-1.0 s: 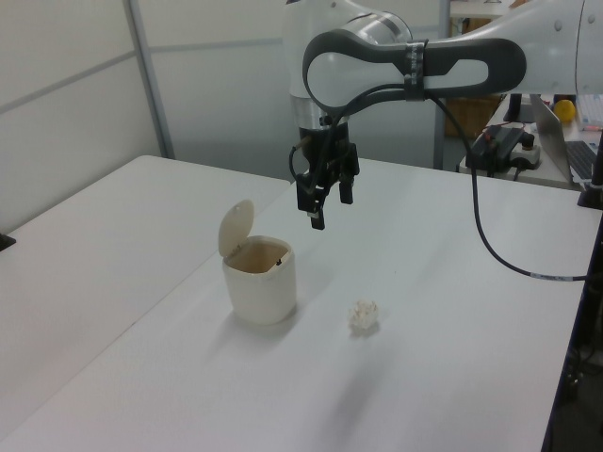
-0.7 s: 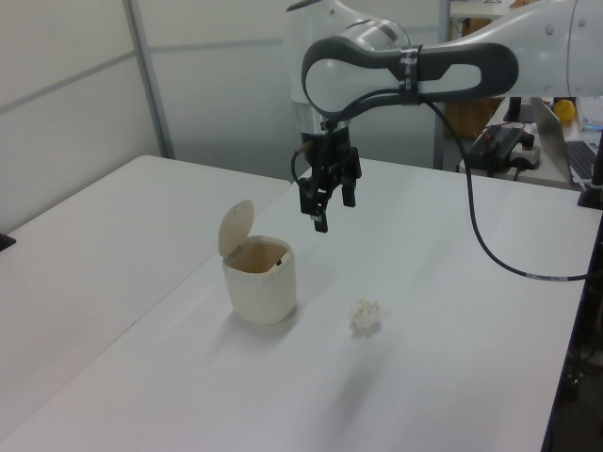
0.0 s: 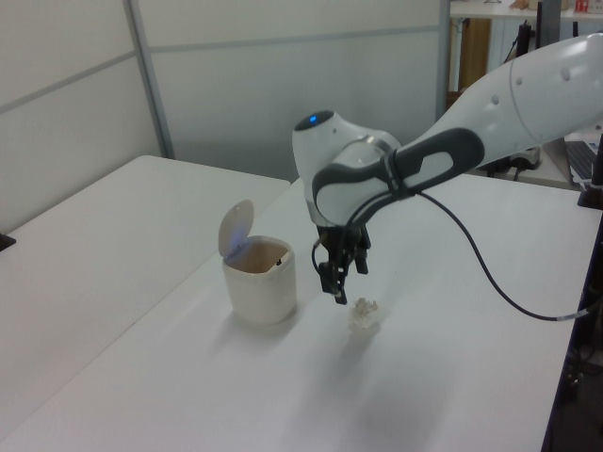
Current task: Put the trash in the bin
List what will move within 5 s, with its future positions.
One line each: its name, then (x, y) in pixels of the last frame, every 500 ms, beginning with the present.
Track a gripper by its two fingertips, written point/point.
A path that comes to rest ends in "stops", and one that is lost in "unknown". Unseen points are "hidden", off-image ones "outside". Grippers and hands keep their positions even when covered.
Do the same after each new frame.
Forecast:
crumpled white paper ball: (364, 315) (369, 309) (371, 310) (354, 280) (296, 230) (266, 254) hidden hidden hidden hidden hidden
gripper: (364, 274)/(344, 302) (376, 291)/(359, 320) (372, 304)/(361, 324) (360, 287)/(352, 301) (293, 218)/(281, 230) (259, 233)/(241, 247) (280, 233)/(253, 255) (325, 214)/(298, 238) (346, 184)/(316, 206) (360, 165)/(331, 187) (360, 169)/(331, 192)

